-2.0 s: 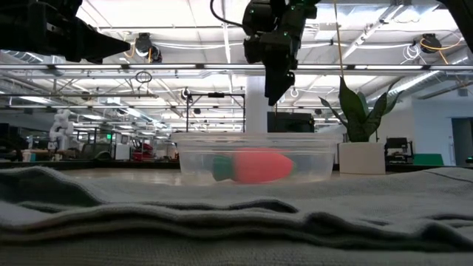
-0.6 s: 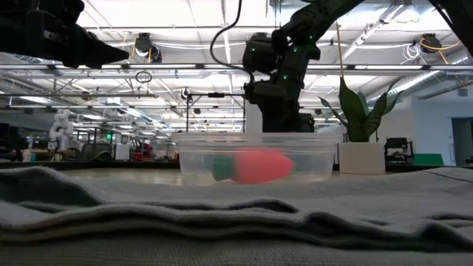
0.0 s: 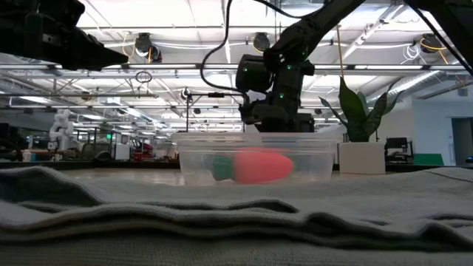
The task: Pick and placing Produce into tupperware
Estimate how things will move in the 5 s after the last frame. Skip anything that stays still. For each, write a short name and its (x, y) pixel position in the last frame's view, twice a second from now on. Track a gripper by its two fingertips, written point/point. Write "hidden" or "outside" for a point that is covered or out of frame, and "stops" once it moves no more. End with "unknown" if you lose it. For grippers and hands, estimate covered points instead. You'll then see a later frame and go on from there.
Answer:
green toy cucumber: (272, 166) (272, 166) (268, 154) (264, 142) (260, 115) (255, 77) (263, 70) (260, 65) (270, 97) (276, 106) (263, 110)
robot's right gripper: (266, 165)/(275, 167) (273, 173)/(280, 174) (275, 172)/(279, 173) (267, 150)/(270, 152) (264, 120)/(266, 123) (260, 81)/(260, 86) (270, 73)/(269, 79) (266, 66)/(262, 74) (280, 110)/(273, 116) (288, 113)/(277, 120) (270, 129)/(262, 133)

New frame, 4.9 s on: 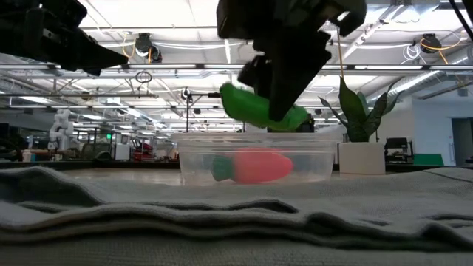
green toy cucumber: (263, 109) (265, 117) (266, 126) (269, 136) (276, 151) (274, 162) (274, 169) stops
orange toy carrot: (253, 166) (253, 166) (253, 166) (249, 166) (230, 166) (227, 166) stops
robot's left gripper: (126, 60)/(126, 60) (126, 60)/(126, 60) (126, 60)/(126, 60) (126, 60)/(126, 60) (126, 60)/(126, 60) (126, 60)/(126, 60) (126, 60)/(126, 60) (126, 60)/(126, 60) (127, 60)/(127, 60) (126, 45)/(126, 45) (118, 43)/(118, 43)
robot's right gripper: (271, 124)/(262, 129) (277, 141)/(271, 145) (276, 142)/(268, 145) (276, 158)/(270, 159) (280, 164)/(273, 164) (281, 164)/(273, 165) (282, 160)/(274, 163) (266, 122)/(263, 124) (241, 79)/(241, 79) (262, 15)/(262, 15) (319, 22)/(319, 22)

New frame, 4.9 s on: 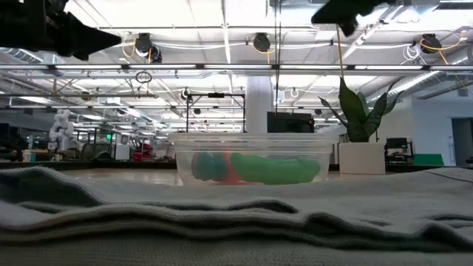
robot's left gripper: (119, 39)/(119, 39) (115, 43)/(115, 43) (114, 54)/(114, 54) (114, 56)/(114, 56) (114, 60)/(114, 60) (132, 49)/(132, 49) (163, 41)/(163, 41) (209, 30)/(209, 30) (240, 35)/(240, 35) (243, 56)/(243, 56) (233, 79)/(233, 79)
robot's right gripper: (312, 19)/(312, 19) (334, 42)/(334, 42) (348, 50)/(348, 50) (353, 52)/(353, 52) (353, 58)/(353, 58) (353, 59)/(353, 59) (353, 59)/(353, 59) (353, 57)/(353, 57) (353, 55)/(353, 55) (353, 60)/(353, 60) (352, 64)/(352, 64)

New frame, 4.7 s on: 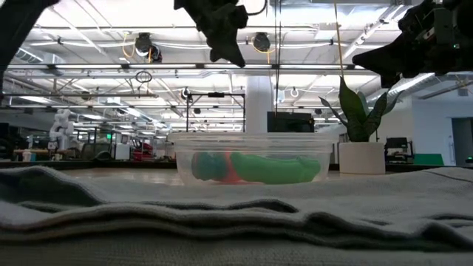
robot's left gripper: (243, 66)/(243, 66) (235, 85)/(235, 85) (234, 90)/(234, 90) (235, 92)/(234, 89) (233, 115)/(232, 109) (236, 147)/(233, 141) (234, 153)/(234, 150) (228, 163)/(227, 160) (232, 165)/(232, 163) (233, 171)/(232, 170) (232, 170)/(231, 171)
robot's right gripper: (353, 60)/(353, 60) (352, 65)/(352, 65) (352, 65)/(352, 65) (352, 65)/(352, 65) (352, 68)/(352, 68) stops

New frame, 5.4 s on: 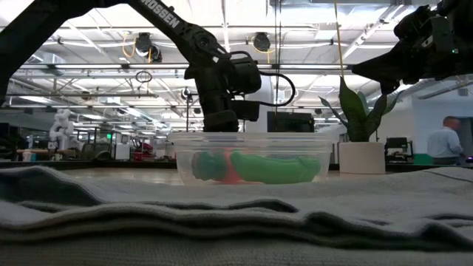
robot's left gripper: (234, 170)/(233, 171) (230, 176)/(227, 179) (231, 178)/(228, 180) (232, 177)/(229, 179) (230, 174)/(229, 175) (235, 165)/(234, 166) (237, 163)/(235, 165) (244, 162)/(238, 164) (254, 156)/(256, 158) (254, 155)/(262, 156) (255, 157)/(262, 159)

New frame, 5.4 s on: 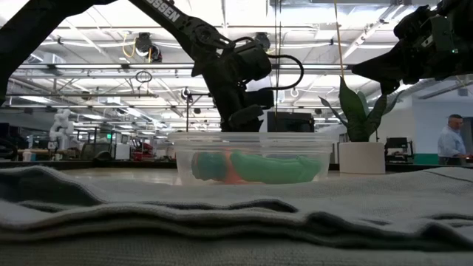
small red toy produce: hidden hidden hidden hidden hidden hidden hidden (240, 110) (238, 108) (240, 106) (250, 96)
robot's left gripper: (254, 159)/(261, 162) (254, 167)/(262, 171) (250, 170)/(256, 176) (252, 172)/(257, 178) (253, 174)/(256, 177) (254, 174)/(256, 177) (250, 148)/(253, 151) (245, 110)/(247, 110) (243, 111)/(245, 110) (246, 109)/(248, 108) (255, 101)/(255, 97)

